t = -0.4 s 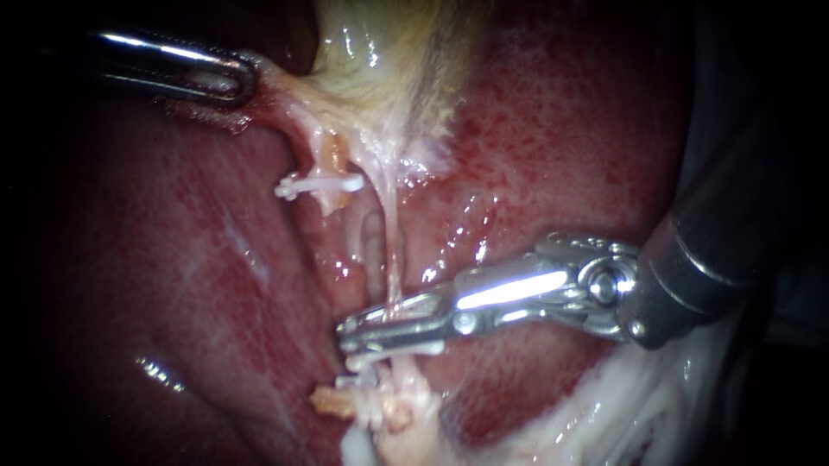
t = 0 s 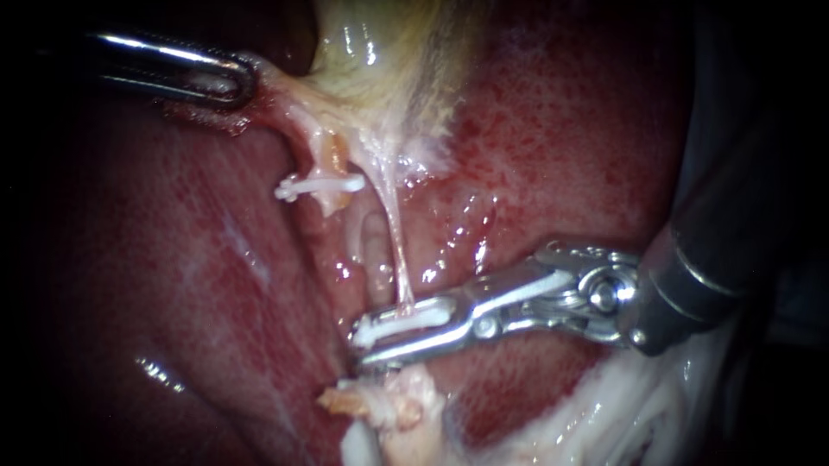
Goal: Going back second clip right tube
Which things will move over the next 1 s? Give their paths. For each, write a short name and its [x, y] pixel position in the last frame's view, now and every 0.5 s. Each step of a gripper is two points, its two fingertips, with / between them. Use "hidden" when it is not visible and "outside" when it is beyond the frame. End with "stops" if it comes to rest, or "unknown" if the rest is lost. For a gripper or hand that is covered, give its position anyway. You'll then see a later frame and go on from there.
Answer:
white surgical clip: [402, 324] [399, 309] [390, 307]
right gripper: [355, 322]/[356, 364] [359, 290]/[359, 347] [451, 245]/[452, 329]

